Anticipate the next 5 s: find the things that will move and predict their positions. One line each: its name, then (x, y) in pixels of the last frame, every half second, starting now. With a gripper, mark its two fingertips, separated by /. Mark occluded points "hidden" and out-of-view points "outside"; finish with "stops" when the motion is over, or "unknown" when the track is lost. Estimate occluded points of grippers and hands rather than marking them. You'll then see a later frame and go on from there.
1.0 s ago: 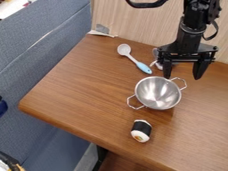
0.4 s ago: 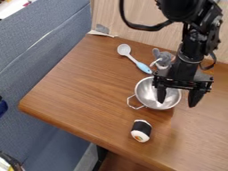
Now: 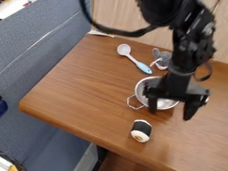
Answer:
toy sushi roll: (141, 131) (140, 131) (142, 129) (144, 127) (147, 127) (151, 129) (146, 86) (136, 53) (120, 36) (110, 40) (109, 42)
black robot gripper: (153, 113)/(186, 120) (137, 131)/(167, 138) (135, 132)/(163, 140) (137, 131)/(159, 138) (139, 130)/(156, 136) (143, 131)/(160, 136) (138, 90)/(155, 92) (129, 57)/(143, 56) (115, 40)/(127, 38) (105, 44)/(117, 41) (103, 48)/(116, 44)

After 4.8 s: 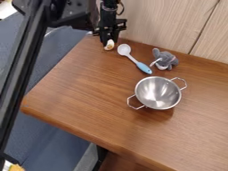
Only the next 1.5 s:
toy sushi roll: (109, 42) (109, 42) (112, 43) (116, 43)
black robot gripper: (104, 46)/(115, 43) (102, 50)/(117, 46) (101, 48)/(119, 43) (102, 40)/(120, 35)

